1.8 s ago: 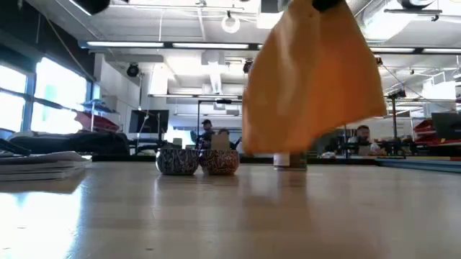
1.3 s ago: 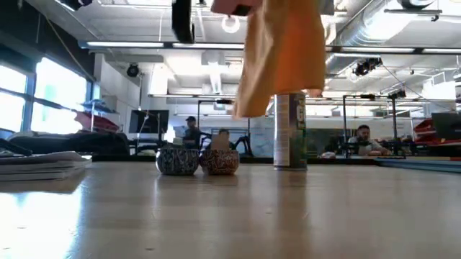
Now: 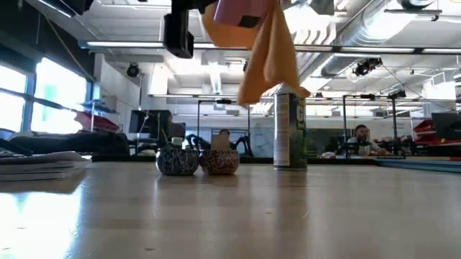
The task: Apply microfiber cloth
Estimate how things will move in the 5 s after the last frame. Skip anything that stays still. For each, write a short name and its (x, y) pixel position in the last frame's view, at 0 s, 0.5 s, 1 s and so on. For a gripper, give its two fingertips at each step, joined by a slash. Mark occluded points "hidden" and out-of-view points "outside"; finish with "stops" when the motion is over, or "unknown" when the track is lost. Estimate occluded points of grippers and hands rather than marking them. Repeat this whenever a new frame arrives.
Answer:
orange microfiber cloth: (265, 34) (271, 42) (280, 39) (262, 46) (268, 51) (288, 49) (291, 47) (273, 46) (255, 45) (260, 35) (241, 33)
pink smartphone: (245, 0) (245, 0) (240, 0) (233, 0) (234, 0) (237, 1) (235, 2) (225, 5) (215, 7) (215, 3) (210, 0)

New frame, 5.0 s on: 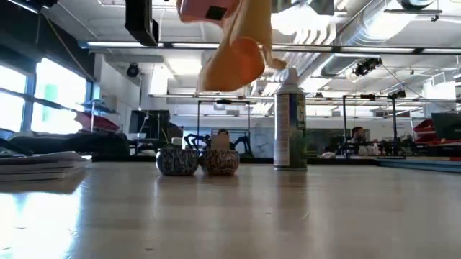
orange microfiber cloth: (241, 32) (227, 43) (230, 47) (239, 51) (251, 50) (254, 79) (231, 67) (230, 76) (250, 63) (245, 70) (272, 65)
pink smartphone: (210, 0) (212, 0) (213, 0) (225, 0) (240, 0) (248, 0) (253, 0) (257, 0) (246, 0) stops
right gripper: outside (228, 4)/(226, 0) outside (252, 4)/(251, 0) outside (258, 24)/(255, 19) (250, 15)/(248, 9) (254, 13)/(251, 7) (264, 9)/(261, 3) (261, 14)/(258, 9) outside

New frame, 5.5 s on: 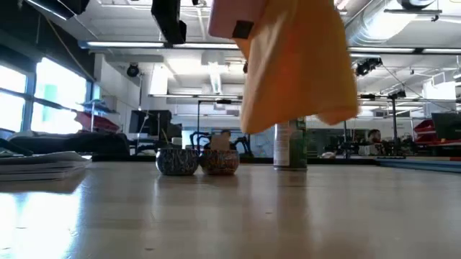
orange microfiber cloth: (299, 60) (334, 55) (349, 64) (315, 81) (323, 123) (336, 147) (350, 150) (351, 151) (334, 156) (329, 154) (329, 154)
pink smartphone: (241, 0) (247, 22) (254, 33) (248, 18) (235, 23) (258, 46) (282, 64) (285, 66) (282, 86) (284, 83) (283, 81)
left gripper: outside outside outside outside outside (256, 7)/(252, 8) (280, 17)/(276, 20) (284, 18)/(279, 21) (289, 37)/(284, 40) (290, 32)/(285, 35) (288, 29)/(283, 33)
right gripper: outside outside outside outside (313, 71)/(309, 66) (330, 128)/(326, 123) (347, 127)/(343, 121) (343, 120)/(339, 116) (303, 139)/(301, 134) (285, 119)/(290, 115) (285, 115)/(289, 112)

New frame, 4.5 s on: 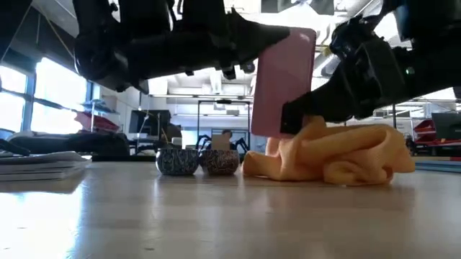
orange microfiber cloth: (329, 154) (329, 154) (328, 154) (328, 153) (328, 153) (334, 156) (330, 129) (313, 108) (302, 85) (307, 53) (320, 49)
pink smartphone: (284, 83) (283, 81) (283, 78) (283, 74) (281, 74) (275, 59) (268, 79) (269, 82) (272, 74) (275, 62) (277, 58)
left gripper: (290, 32)/(285, 35) (288, 29)/(283, 33) (288, 36)/(283, 40) (289, 57)/(283, 59) (288, 67)/(283, 69) (281, 57)/(277, 58) (277, 72)/(274, 70) (277, 73)/(276, 69) (280, 63)/(279, 59) (285, 44)/(284, 39) (287, 39)/(285, 34)
right gripper: (285, 119)/(290, 115) (285, 115)/(289, 112) (285, 111)/(289, 108) (285, 107)/(289, 104) (289, 108)/(293, 106) (325, 139)/(323, 135) (304, 78)/(301, 73) (279, 47)/(277, 42) (272, 28)/(270, 24) (286, 8)/(283, 7) (286, 0)/(283, 0)

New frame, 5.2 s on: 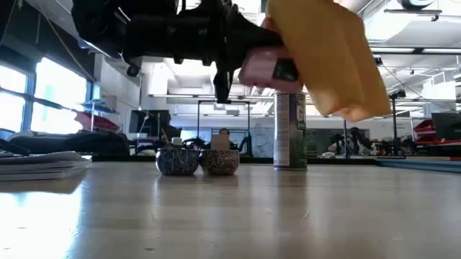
orange microfiber cloth: (327, 55) (328, 63) (320, 40) (315, 41) (322, 49) (316, 52) (324, 55) (337, 62) (300, 86) (305, 74) (303, 70)
pink smartphone: (277, 58) (275, 55) (275, 36) (276, 37) (278, 38) (277, 46) (272, 52) (264, 49) (257, 42) (259, 43) (258, 39)
left gripper: (287, 41)/(285, 36) (285, 38)/(285, 32) (284, 21)/(284, 15) (286, 22)/(285, 16) (288, 24)/(286, 20) (287, 30)/(286, 25) (279, 44)/(278, 37) (268, 56)/(266, 46) (259, 49)/(258, 40) (261, 50)/(259, 41) (261, 45)/(259, 36)
right gripper: (282, 0)/(280, 0) (280, 9)/(278, 3) outside (275, 2)/(274, 0) outside (285, 12)/(282, 6) outside outside (277, 33)/(278, 24) (275, 22)/(274, 15) (275, 11)/(273, 6)

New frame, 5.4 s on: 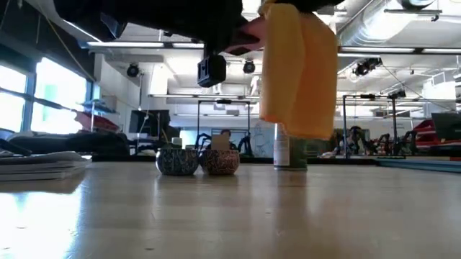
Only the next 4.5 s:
orange microfiber cloth: (299, 70) (288, 45) (308, 44) (312, 25) (301, 37) (285, 68) (294, 76) (296, 83) (402, 86) (396, 124)
pink smartphone: (256, 34) (252, 20) (250, 5) (253, 10) (255, 27) (250, 39) (249, 39) (248, 33) (249, 32) (249, 38)
left gripper: (261, 40)/(259, 32) (257, 26)/(255, 17) (257, 5)/(255, 0) (260, 11)/(257, 7) (262, 32)/(258, 24) (255, 45)/(252, 37) (253, 46)/(250, 38) (251, 40)/(248, 32) (249, 40)/(246, 32) (250, 45)/(246, 37)
right gripper: (274, 4)/(272, 0) outside outside outside outside (266, 2)/(264, 1) (260, 10)/(258, 4) (268, 7)/(267, 1) (364, 7)/(361, 2) (389, 56)/(382, 53)

